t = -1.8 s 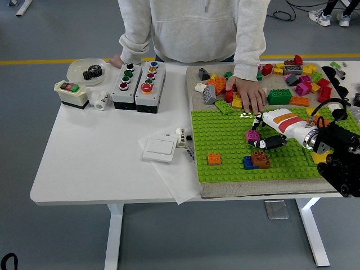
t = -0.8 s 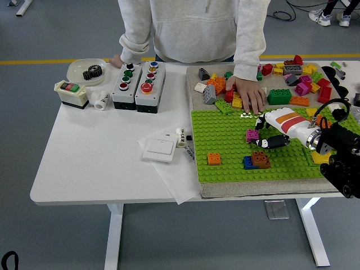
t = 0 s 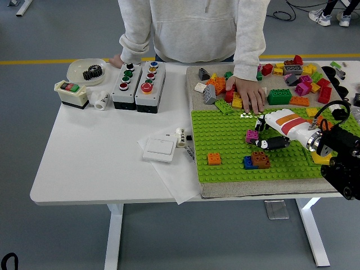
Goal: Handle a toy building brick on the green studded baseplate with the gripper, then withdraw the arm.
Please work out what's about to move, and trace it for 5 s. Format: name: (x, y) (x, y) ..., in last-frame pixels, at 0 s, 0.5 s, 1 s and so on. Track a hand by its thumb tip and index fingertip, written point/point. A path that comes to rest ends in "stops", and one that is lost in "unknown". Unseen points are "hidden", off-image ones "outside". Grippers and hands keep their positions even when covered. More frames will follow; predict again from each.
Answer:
magenta square building brick: (252, 137) (254, 132) (258, 130) (263, 134) (267, 140) (264, 145) (261, 150) (261, 152) stops
white and black robot hand: (250, 141)/(255, 132) (253, 136)/(258, 127) (257, 133)/(260, 123) (263, 140)/(265, 128) (267, 145)/(269, 132) (264, 150)/(266, 138) (262, 156)/(264, 143) (262, 158)/(264, 146) stops

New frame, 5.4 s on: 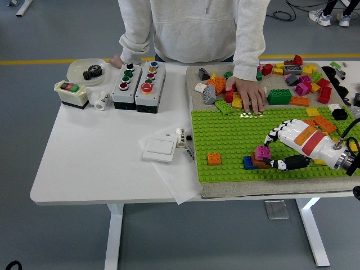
white and black robot hand: (263, 159)/(265, 146) (262, 160)/(264, 146) (261, 160)/(263, 146) (261, 161)/(262, 147) (261, 161)/(262, 146) (262, 163)/(262, 145) (265, 167)/(258, 136) (265, 154)/(259, 122) (264, 162)/(260, 134) (264, 176)/(260, 153) (264, 175)/(260, 154)

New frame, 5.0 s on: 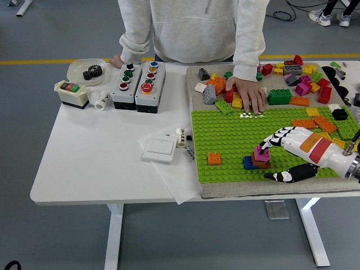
small light pink brick: hidden hidden hidden hidden hidden hidden hidden (166, 61) (170, 89) (179, 92) (179, 92)
white and black robot hand: (264, 175)/(260, 154) (263, 179)/(261, 159) (263, 180)/(261, 160) (262, 181)/(260, 161) (261, 183)/(258, 162) (260, 184)/(258, 164) (261, 179)/(259, 159) (267, 164)/(266, 145) (280, 139)/(279, 126) (301, 112)/(299, 106) (333, 99)/(332, 90)
human hand on the right: (228, 90)/(247, 113) (228, 90)/(247, 113) (228, 90)/(247, 113) (228, 90)/(247, 113) (228, 87)/(247, 106) (229, 81)/(247, 96) (208, 30)/(209, 43) (198, 6)/(196, 24) outside outside outside
human hand on the left: (120, 67)/(109, 61) (120, 67)/(109, 61) (120, 67)/(109, 61) (120, 67)/(109, 61) (115, 65)/(110, 62) (106, 62)/(112, 63) (51, 25)/(56, 28) (16, 15)/(21, 16) outside outside outside

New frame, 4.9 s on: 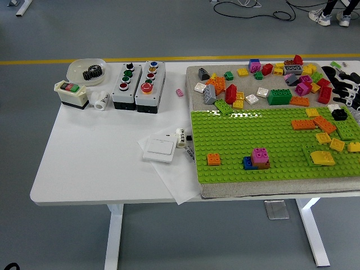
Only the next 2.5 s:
robot's right hand: (349, 74) outside outside outside outside outside

